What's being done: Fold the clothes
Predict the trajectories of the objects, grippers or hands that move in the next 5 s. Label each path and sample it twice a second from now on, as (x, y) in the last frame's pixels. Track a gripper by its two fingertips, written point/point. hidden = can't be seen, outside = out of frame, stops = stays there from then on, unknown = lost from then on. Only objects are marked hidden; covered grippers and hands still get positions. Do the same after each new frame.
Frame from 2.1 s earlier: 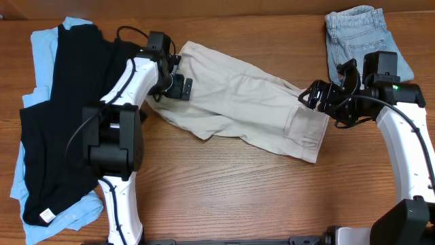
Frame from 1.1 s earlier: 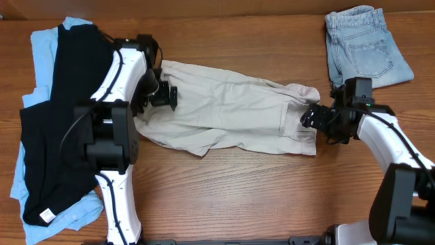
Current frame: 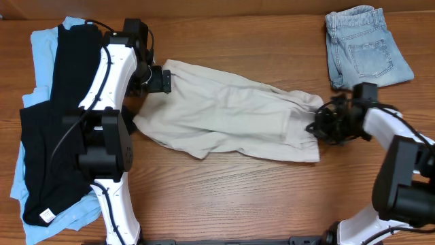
beige shorts: (224, 114) (255, 114) (275, 108) (273, 104) (261, 103) (251, 103) (243, 106) (234, 110) stops
robot's left gripper: (139, 95)/(169, 91) (168, 93)/(170, 93) (188, 98)/(188, 98) (201, 99)/(201, 99) (209, 101)/(209, 101) (209, 105)/(209, 105) (208, 104)/(208, 104) (205, 104)/(205, 104) (195, 107)/(196, 106) (157, 68)/(177, 63) (148, 68)/(172, 64)
robot's right gripper: (310, 130)/(311, 130) (348, 106)/(349, 106) (350, 91)/(350, 92) (333, 84)/(334, 84) (305, 81)/(306, 81) (290, 78)/(291, 79) (246, 90)/(246, 90) (227, 97)/(227, 97) (207, 96)/(228, 104) (237, 106)/(262, 112) (236, 132)/(260, 133)

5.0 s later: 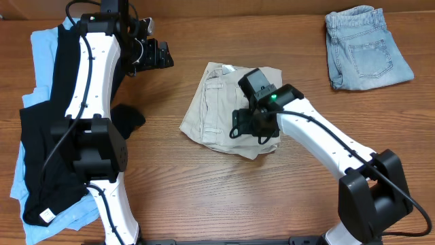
beige shorts: (235, 110) (235, 109) (241, 98) (245, 95) (245, 95) (246, 95) (264, 90) (270, 88) (281, 52) (368, 28) (401, 24)
robot's left gripper: (148, 68)/(172, 64) (146, 69)/(171, 65) (146, 67)/(171, 63) (136, 62)/(165, 56) (124, 64)/(152, 56) stops
robot's right gripper: (236, 131)/(260, 132) (246, 144)/(269, 145) (275, 104)/(298, 108) (235, 83)/(263, 75) (209, 124)/(234, 108) (213, 128)/(237, 112) (234, 122)/(257, 110) (255, 113)/(256, 113) (292, 47)/(293, 47) outside outside

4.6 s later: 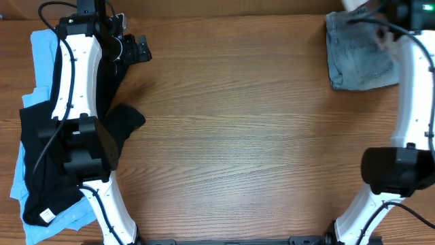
beige shorts: (393, 22) (403, 24) (414, 27) (408, 30) (397, 36) (385, 46) (374, 53) stops
robot's right gripper: outside outside outside outside (406, 13)/(407, 13) (341, 39)/(365, 45) (343, 14)/(364, 21) (371, 8)/(392, 19) (339, 31)/(362, 41) (339, 3)/(370, 14) outside/(386, 2)

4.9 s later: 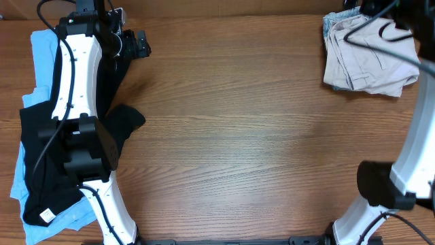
robot's left gripper: (121, 58)/(150, 51) (121, 58)/(150, 51) (121, 58)/(150, 51) (121, 58)/(150, 51) (121, 58)/(150, 51) (121, 58)/(150, 51) (121, 58)/(150, 51) (121, 58)/(150, 51) (121, 58)/(150, 51) (121, 58)/(150, 51) (114, 38)/(148, 34)
robot's right gripper: outside (337, 16)/(382, 23) (339, 15)/(384, 22) outside outside (334, 91)/(375, 91) (313, 131)/(349, 128) (305, 139)/(340, 134) (303, 141)/(337, 136) stops

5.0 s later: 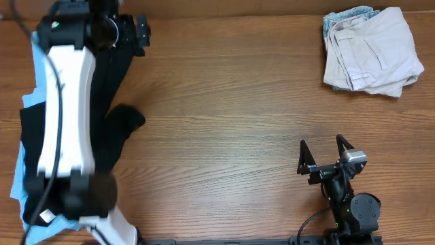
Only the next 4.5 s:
robot's left gripper: (111, 35)/(147, 32) (75, 40)/(124, 40) (100, 117)/(141, 117) (104, 139)/(142, 137) (110, 147)/(146, 144) stops

